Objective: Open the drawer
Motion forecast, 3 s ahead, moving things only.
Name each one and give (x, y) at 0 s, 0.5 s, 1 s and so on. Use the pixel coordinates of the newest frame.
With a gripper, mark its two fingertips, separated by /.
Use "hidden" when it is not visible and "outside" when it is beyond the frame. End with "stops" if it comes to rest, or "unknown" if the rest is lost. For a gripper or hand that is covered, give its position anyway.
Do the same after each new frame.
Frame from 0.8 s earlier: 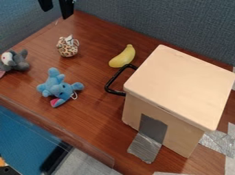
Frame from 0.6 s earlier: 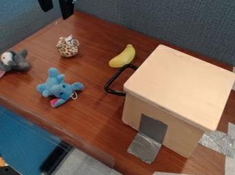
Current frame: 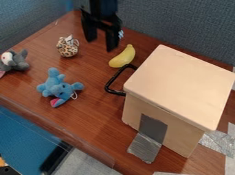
wooden drawer with red front and black handle: (166, 99) (165, 98) (161, 96) (157, 94) (147, 89) (132, 82) (131, 81)
black robot gripper: (91, 41)/(111, 50) (105, 62)/(124, 71) (103, 66)/(117, 73) (102, 71)/(110, 75) (94, 71)/(100, 73) (80, 63)/(87, 66) (76, 59)/(86, 64)

